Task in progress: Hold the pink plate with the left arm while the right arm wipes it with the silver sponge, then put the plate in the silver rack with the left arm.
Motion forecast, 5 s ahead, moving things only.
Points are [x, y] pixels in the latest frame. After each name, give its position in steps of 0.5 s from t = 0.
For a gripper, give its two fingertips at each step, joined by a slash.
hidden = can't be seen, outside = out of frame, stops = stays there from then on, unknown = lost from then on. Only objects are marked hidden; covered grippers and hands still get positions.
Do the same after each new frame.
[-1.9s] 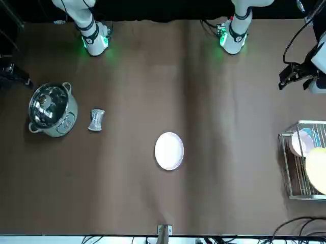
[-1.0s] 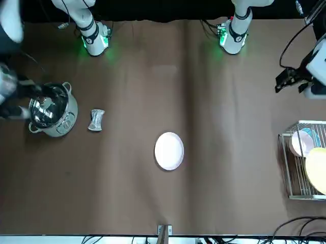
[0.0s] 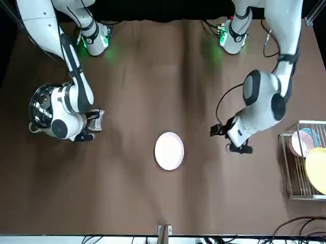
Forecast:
silver sponge: [96, 120] [96, 120] [97, 120] [103, 121] [118, 126] [131, 135] [143, 145] [154, 155] [157, 156] [160, 157] [162, 158]
left gripper: [99, 117]/[99, 112] [100, 121]/[101, 116] [102, 121]/[102, 117] [105, 123]/[106, 119] [118, 127]/[119, 123] [131, 136]/[132, 132] [143, 146]/[144, 142] [155, 155]/[156, 152] [157, 156]/[158, 154] [160, 158]/[161, 155] [161, 159]/[163, 157]
right gripper: [211, 136]/[210, 132] [192, 147]/[192, 141] [183, 152]/[183, 144] [178, 154]/[179, 146] [178, 152]/[178, 147] [179, 151]/[178, 147] [179, 151]/[178, 147] [179, 151]/[178, 147] [178, 150]/[178, 147] stops

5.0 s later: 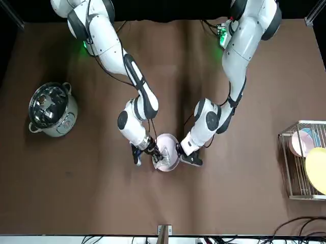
silver sponge: [162, 158] [160, 157] [168, 149] [165, 150] [162, 151] [168, 145] [165, 149] [161, 149] [156, 146] [141, 136] [115, 120]
left gripper: [161, 159]/[163, 157] [160, 158]/[161, 155] [167, 150]/[169, 148] [164, 152]/[167, 150] [161, 153]/[164, 151] [167, 146]/[169, 144] [163, 151]/[166, 149] [159, 151]/[162, 149] [156, 149]/[158, 146] [140, 140]/[141, 137] [114, 124]/[114, 121]

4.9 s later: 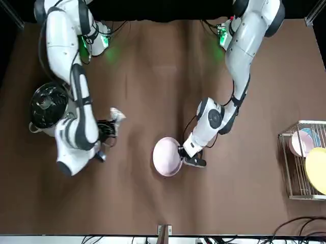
pink plate: [168, 157] [196, 152] [225, 148] [253, 147] [283, 154] [313, 160] [325, 162] [325, 163] [325, 165] [325, 166] [325, 169]
silver sponge: [116, 119] [109, 123] [101, 126] [96, 128] stops
left gripper: [115, 124]/[115, 120] [108, 127]/[107, 123] [102, 129]/[100, 125] [96, 130]/[95, 125] [87, 127]/[87, 121] [65, 113]/[64, 109] [52, 103]/[51, 99] [48, 107]/[47, 102] [48, 100]/[48, 96] [41, 96]/[41, 92] [42, 97]/[43, 93]
right gripper: [179, 151]/[178, 147] [209, 148]/[208, 145] [240, 146]/[239, 143] [269, 144]/[268, 142] [298, 147]/[296, 144] [320, 149]/[318, 147] outside outside outside outside outside

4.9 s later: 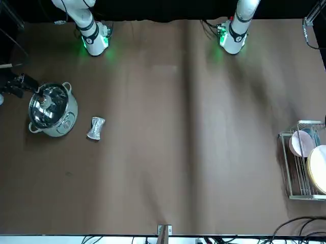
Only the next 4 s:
right gripper: outside outside outside outside [301, 133]/[299, 128] [298, 109]/[296, 104] [292, 100]/[291, 95] [284, 100]/[283, 95] [282, 99]/[281, 94]

